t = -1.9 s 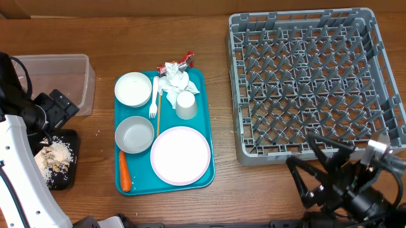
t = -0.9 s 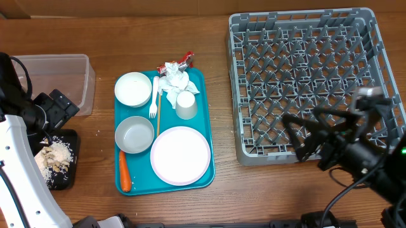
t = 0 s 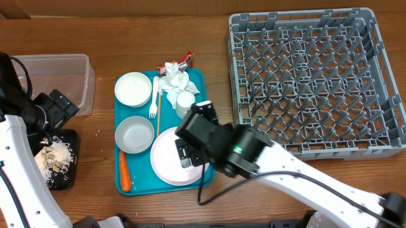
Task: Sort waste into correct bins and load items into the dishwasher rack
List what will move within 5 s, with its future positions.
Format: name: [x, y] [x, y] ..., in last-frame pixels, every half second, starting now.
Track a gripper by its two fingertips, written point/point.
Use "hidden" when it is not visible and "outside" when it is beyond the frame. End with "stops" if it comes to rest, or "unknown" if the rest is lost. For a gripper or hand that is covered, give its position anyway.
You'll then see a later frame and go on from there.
pink plate: [180, 156] [180, 156] [180, 156] [180, 156] [180, 156] [177, 159] [177, 159] [176, 159] [179, 162] [193, 125] [267, 42]
robot's right gripper: [183, 151]/[217, 139] [178, 152]/[204, 137] [192, 131]/[212, 120] [190, 146]/[208, 135] [190, 147]/[206, 137] [196, 146]/[202, 143] [197, 148]/[204, 144] [199, 148]/[202, 146] [205, 149]/[205, 149] [221, 110]/[221, 110] [320, 33]/[320, 33]

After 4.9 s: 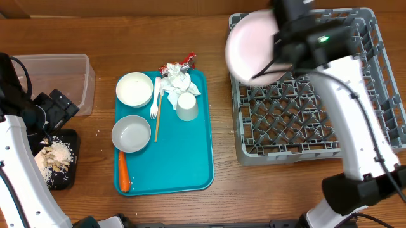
pink plate: [259, 47] [301, 21] [300, 33] [300, 42] stops
white cup: [187, 106] [187, 106] [187, 106] [187, 106] [187, 106] [187, 106] [187, 106] [188, 106] [190, 105] [193, 104] [249, 60]
robot's right gripper: [300, 44]/[300, 44] [341, 23]/[341, 23] [338, 32]/[338, 32] [310, 38]/[329, 38] [246, 22]/[278, 26] [184, 83]/[213, 77] [175, 105]/[202, 96] [178, 106]/[201, 100] [181, 111]/[199, 104] [186, 105]/[204, 98] [229, 55]/[251, 54]

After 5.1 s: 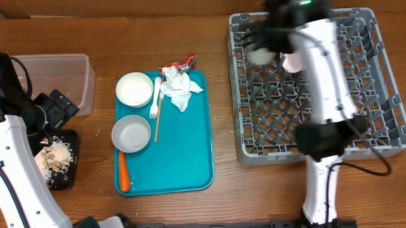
white cup: [261, 51] [350, 51] [361, 66] [355, 74] [348, 81] [346, 84] stops
robot's right gripper: [256, 46]/[278, 48] [358, 42]/[377, 55] [352, 56]/[375, 72] [344, 56]/[369, 75] [263, 41]/[294, 49] [174, 88]/[202, 78] [174, 97]/[200, 86] [160, 96]/[188, 91] [128, 132]/[158, 124] [137, 126]/[163, 120] [142, 134]/[163, 129]

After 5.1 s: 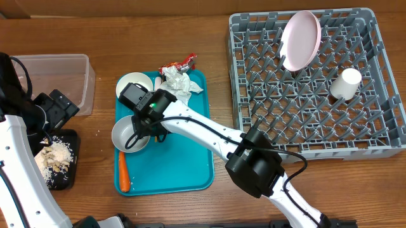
grey bowl: [131, 134] [132, 134] [140, 133] [165, 110] [273, 39] [341, 79] [364, 103] [356, 104] [346, 101] [344, 99] [353, 102]
robot's right gripper: [142, 133]/[162, 129] [150, 136]/[162, 134] [160, 132]/[160, 132] [189, 106]/[189, 106] [298, 49]/[298, 49] [364, 91]/[364, 91] [378, 117]/[379, 117] [371, 117]/[371, 117] [360, 117]/[360, 118] [360, 113]/[361, 113] [372, 120]/[372, 120]

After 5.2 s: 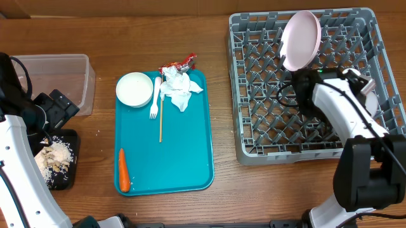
grey bowl: [357, 103] hidden [326, 120] [323, 124] [320, 127] stops
robot's right gripper: [369, 119]/[369, 119] [347, 126]/[350, 128] [318, 100]/[328, 105] [277, 64]/[308, 84] [171, 70]/[202, 76] [142, 99]/[167, 99] [127, 99]/[150, 97] [135, 94]/[158, 95] [143, 97]/[161, 98] [145, 97]/[163, 98] [149, 101]/[164, 102]

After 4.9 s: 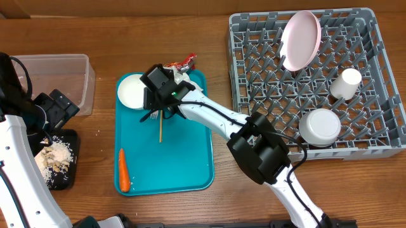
white bowl: [136, 92] [136, 96] [136, 99] [136, 99] [138, 100] [153, 82] [233, 44] [316, 18] hidden [374, 26] [377, 44]
wooden chopstick: [161, 109] [161, 109] [162, 110] [162, 110] [163, 110] [168, 109] stops
robot's right gripper: [147, 100]/[164, 100] [150, 98]/[161, 98] [151, 101]/[159, 101] [151, 102]/[159, 102] [155, 102]/[155, 102] [172, 90]/[172, 90] [212, 38]/[212, 38] [372, 35]/[372, 35] outside [384, 31]/[384, 31] [389, 44]/[390, 44]

